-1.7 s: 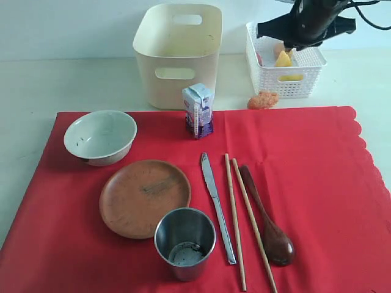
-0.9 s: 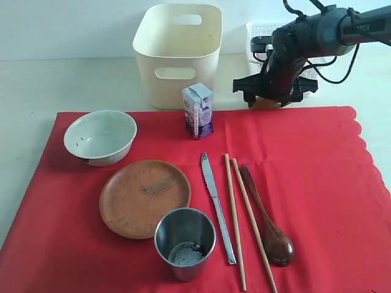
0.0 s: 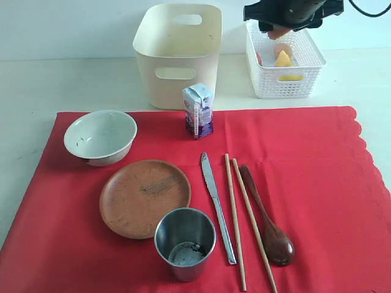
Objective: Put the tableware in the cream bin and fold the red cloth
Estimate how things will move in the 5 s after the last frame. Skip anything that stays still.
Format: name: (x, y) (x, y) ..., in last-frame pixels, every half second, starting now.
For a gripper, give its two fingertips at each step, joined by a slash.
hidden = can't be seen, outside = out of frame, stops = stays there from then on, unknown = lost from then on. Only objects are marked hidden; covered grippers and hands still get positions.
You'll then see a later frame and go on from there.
small milk carton: (199, 111) (199, 111) (199, 111) (199, 111) (199, 111) (199, 111) (199, 111) (198, 112) (203, 109) (234, 84) (282, 45)
robot's right gripper: (263, 28)/(296, 26) (265, 50)/(295, 49) (262, 45)/(303, 46) (295, 23)/(319, 22) (305, 34)/(306, 34) (246, 74)/(250, 74) (180, 95)/(221, 77) (174, 117)/(209, 98) (188, 115)/(210, 100) (204, 71)/(230, 56) (267, 31)/(298, 21)

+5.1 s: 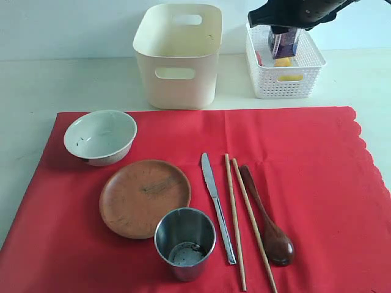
small milk carton: (284, 38) (275, 42) (267, 45) (267, 46) (269, 47) (269, 52) (273, 54) (274, 54) (274, 54) (274, 54) hidden
yellow cheese wedge: (283, 60) (283, 60) (283, 60) (283, 60) (283, 60) (283, 60) (292, 59) (294, 59) hidden hidden hidden
robot's right gripper: (272, 24)/(302, 17) (267, 24)/(294, 20) (262, 32)/(287, 29) (262, 33)/(286, 30) (264, 34)/(289, 31) (261, 31)/(290, 28) (263, 26)/(303, 21) (320, 7)/(338, 5) (364, 35)/(364, 35) (256, 112)/(257, 112) (203, 159)/(204, 159)

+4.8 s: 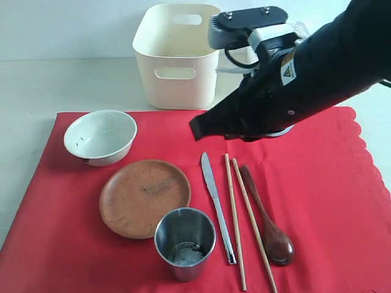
steel cup: (185, 244) (185, 244) (185, 244) (185, 244) (185, 244) (185, 244) (183, 234) (176, 161) (178, 23) (174, 21) (170, 20)
robot's right gripper: (224, 133)/(224, 133) (177, 196)/(196, 182) (168, 229)/(197, 194) (173, 219)/(203, 186) (189, 176)/(223, 153) (191, 209)/(222, 182) (184, 235)/(211, 203) (190, 146)/(192, 144) (189, 9)/(191, 9) (185, 4)/(187, 4) (183, 13)/(185, 12)

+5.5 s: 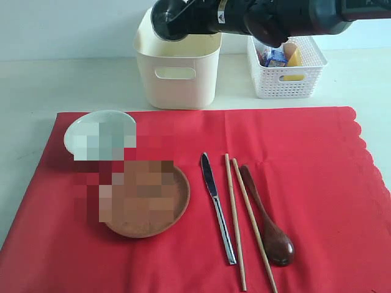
steel cup: (170, 20) (173, 31) (175, 42) (177, 51) hidden (179, 49) (179, 49) hidden (179, 49) stops
white bowl: (100, 138) (100, 138) (100, 138) (100, 138) (100, 138) (100, 138) (100, 138) (89, 106) (131, 25) (176, 14) (177, 30)
robot's right gripper: (183, 13)/(185, 12) (178, 19)/(196, 12) (187, 17)/(212, 9) (197, 46)/(224, 41) (136, 103)/(166, 101) (125, 127)/(153, 129) (122, 134)/(144, 134) (125, 117)/(128, 117) (174, 18)/(177, 19) (203, 22)/(205, 23) (201, 26)/(208, 29)

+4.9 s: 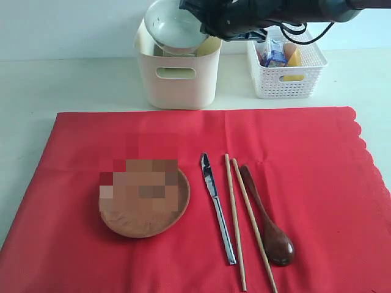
white bowl: (177, 26) (177, 46) (178, 67) (178, 71) stops
robot's right gripper: (203, 28)/(206, 29) (195, 20)/(215, 29) (194, 20)/(215, 29) (194, 22)/(215, 31) (209, 14)/(215, 16) (222, 5)/(222, 5) (251, 53)/(252, 53) (279, 89)/(279, 89) (239, 160)/(240, 159) (228, 212)/(247, 205) (206, 210)/(223, 201)

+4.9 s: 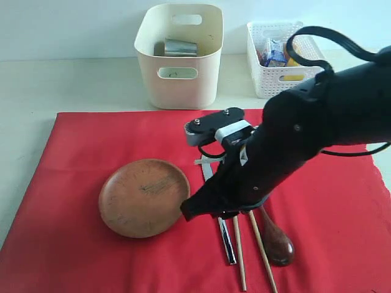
dark wooden spoon: (269, 223) (269, 223) (269, 223) (269, 223) (272, 222) (280, 205) (244, 110) (204, 43) (174, 58) (175, 61) (175, 61)
robot's right gripper: (210, 214)/(228, 205) (208, 197)/(224, 186) (253, 175)/(271, 165) (251, 186)/(269, 178) (250, 194)/(264, 188) (256, 190)/(264, 187) (227, 76)/(235, 72) outside outside outside (266, 61)/(267, 61)

